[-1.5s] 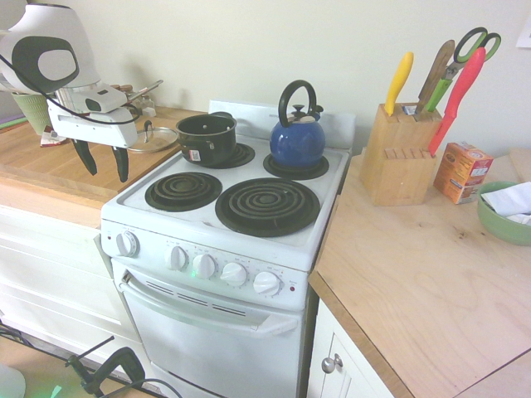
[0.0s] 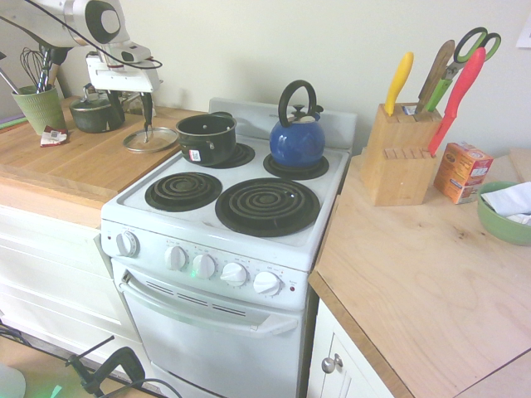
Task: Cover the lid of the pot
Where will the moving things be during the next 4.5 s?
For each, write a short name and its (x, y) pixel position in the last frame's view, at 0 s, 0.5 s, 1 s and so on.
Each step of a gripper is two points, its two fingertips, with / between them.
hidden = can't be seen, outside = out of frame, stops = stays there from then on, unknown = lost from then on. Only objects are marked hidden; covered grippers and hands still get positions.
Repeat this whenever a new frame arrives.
glass pot lid: (151, 138) (151, 138) (150, 138) (149, 138) (148, 138) (137, 119) (152, 97) (185, 110) (205, 121) (207, 122)
gripper: (148, 121)/(125, 119) (156, 128)/(134, 126) (157, 131)/(135, 128) (152, 132)/(139, 130) (148, 131)/(145, 130) (138, 111)/(138, 111) (149, 81)/(149, 81) (192, 101)/(192, 101) (207, 111)/(207, 111) (207, 114)/(207, 114)

